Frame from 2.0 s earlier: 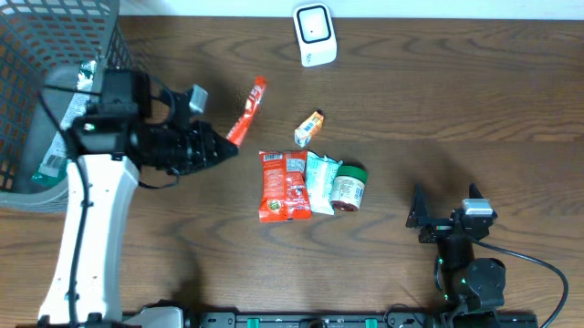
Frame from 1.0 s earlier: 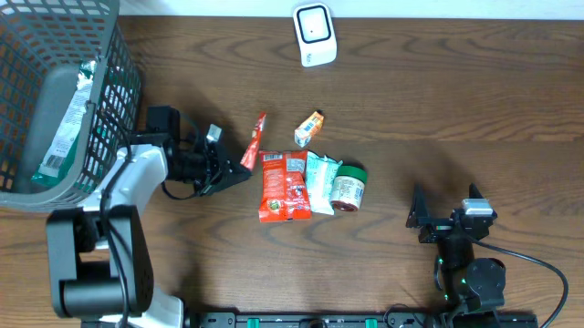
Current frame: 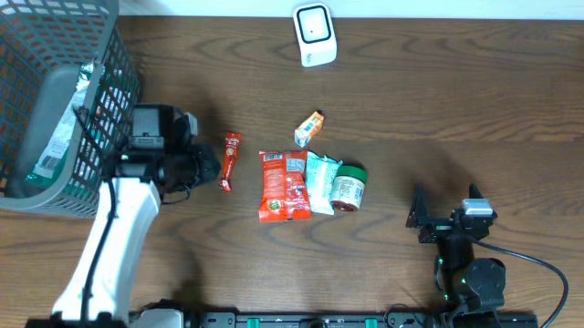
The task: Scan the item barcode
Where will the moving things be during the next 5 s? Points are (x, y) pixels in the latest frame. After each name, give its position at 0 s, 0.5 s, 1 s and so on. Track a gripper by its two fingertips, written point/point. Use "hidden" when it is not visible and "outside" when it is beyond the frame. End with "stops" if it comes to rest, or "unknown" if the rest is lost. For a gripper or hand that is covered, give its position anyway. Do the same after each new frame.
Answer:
thin red stick packet: (230, 161) (230, 161) (230, 161) (230, 162) (232, 163) (234, 166) (245, 167) (247, 164) (254, 153) (260, 142) (325, 140)
robot's left gripper: (209, 165)/(218, 162) (175, 121)/(206, 116) (189, 136)/(203, 134) (226, 167)/(239, 168) (231, 167)/(237, 167) (231, 167)/(233, 167) (260, 142)/(262, 142) (230, 162)/(254, 159) (241, 167)/(243, 167) (253, 146)/(254, 146) (331, 143)/(333, 143)

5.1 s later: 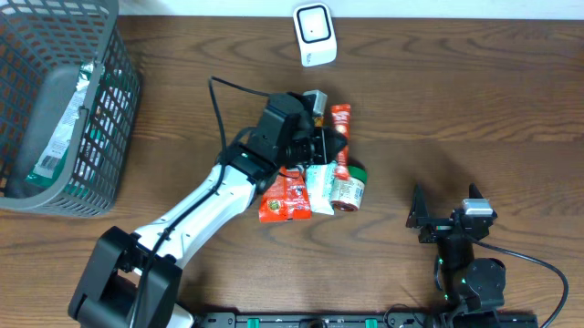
thin red stick packet: (341, 140) (387, 149) stops
robot's left gripper: (342, 140)/(347, 140) (353, 155)/(379, 158) (274, 115)/(310, 115) (27, 44)/(81, 16) (8, 114)/(54, 89) (65, 149)/(103, 133) (76, 148)/(91, 142) (70, 141)/(100, 127) (63, 125)/(104, 116) (77, 130)/(117, 127) (86, 128)/(94, 128)

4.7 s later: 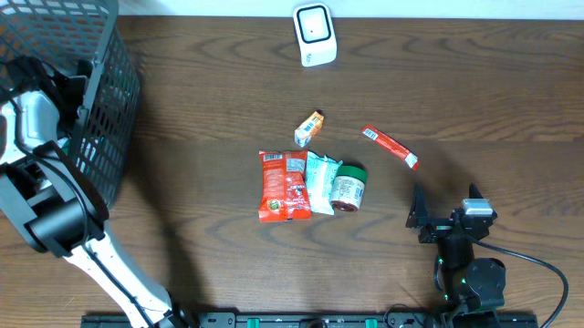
large green and white pouch: (63, 126) (62, 124) (104, 135) (146, 147) (204, 166) (235, 169) (228, 173) stops
robot's left gripper: (76, 129)/(110, 127) (88, 128)/(90, 127) outside (102, 130)/(105, 129) (207, 162)/(209, 161) (237, 167)/(239, 166) (223, 169)/(255, 158) (206, 133)/(243, 122) stops
robot's right gripper: (419, 186)/(468, 185) (419, 186)/(468, 185) (419, 186)/(468, 185) (419, 186)/(468, 185) (419, 186)/(468, 185) (419, 186)/(468, 185) (419, 186)/(468, 185) (419, 186)/(468, 185) (416, 186)/(464, 184) (426, 182)/(478, 179) (433, 173)/(492, 167)

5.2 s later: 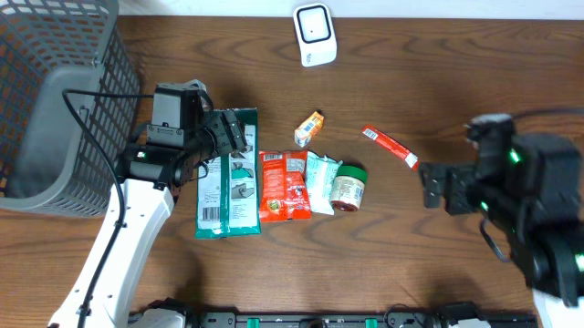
thin red stick packet: (390, 147) (390, 147) (390, 147) (391, 149) (392, 154) stops
robot's right gripper: (421, 164)/(476, 159) (413, 156)/(415, 156) (410, 142)/(410, 142) (400, 153)/(400, 153) (398, 165)/(400, 164) (388, 152)/(405, 152) (350, 152)/(389, 164) (339, 159)/(372, 171) (335, 172)/(373, 185) (333, 179)/(369, 192) (326, 177)/(361, 189)

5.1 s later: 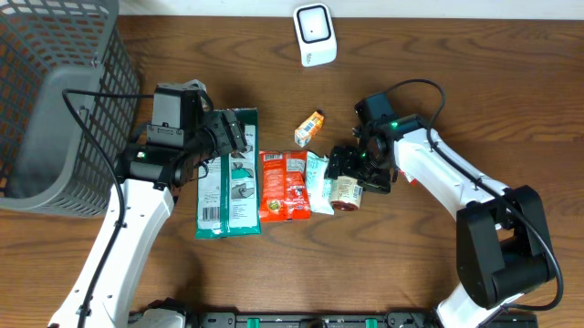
small jar with green lid: (347, 188) (347, 188) (347, 188) (347, 188) (348, 188) (350, 187) (355, 186) (359, 185) (364, 189) (369, 194) (369, 194)
robot's right gripper: (326, 177)/(361, 188) (335, 178)/(367, 187) (342, 168)/(376, 178) (333, 171)/(366, 179) (333, 175)/(360, 182) (339, 172)/(361, 179) (346, 164)/(369, 170) (350, 166)/(376, 167) (353, 180)/(383, 179) (353, 188)/(392, 185) (351, 167)/(399, 162)

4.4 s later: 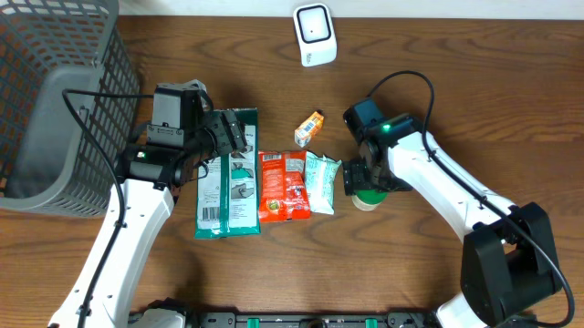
robot's right gripper: (353, 189)/(392, 186) (349, 167)/(397, 161) (348, 181)/(392, 177) (346, 197)/(385, 191) (351, 198)/(381, 194) (354, 198)/(382, 194) (351, 201)/(381, 201) (350, 199)/(382, 205) (353, 195)/(378, 194) (351, 192)/(381, 196) (349, 186)/(390, 187)

